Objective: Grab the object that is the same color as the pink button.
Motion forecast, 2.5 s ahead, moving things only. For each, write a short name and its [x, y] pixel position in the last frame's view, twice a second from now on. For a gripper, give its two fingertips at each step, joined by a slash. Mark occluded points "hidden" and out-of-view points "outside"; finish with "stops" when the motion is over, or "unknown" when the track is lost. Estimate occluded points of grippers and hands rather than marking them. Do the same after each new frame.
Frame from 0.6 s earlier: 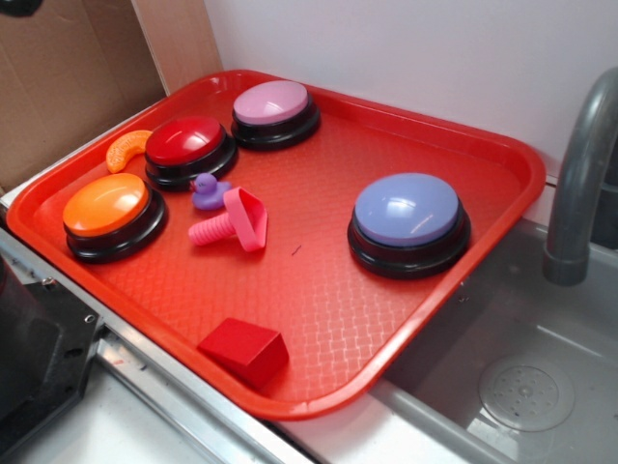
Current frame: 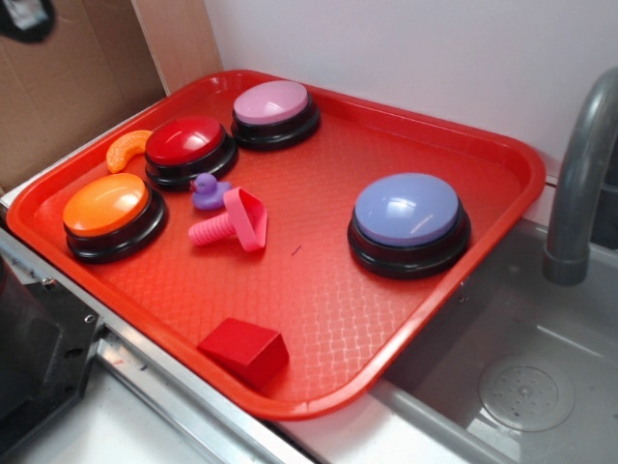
pink toy screw with triangular head: [233, 222] [233, 223] [235, 224] [236, 225] [228, 226] [220, 227]
robot's right gripper: [4, 19]/[51, 39] [132, 116]/[162, 159] [209, 194]/[224, 242] [241, 225]/[251, 276] [245, 237]/[252, 267] [224, 212]/[237, 234]

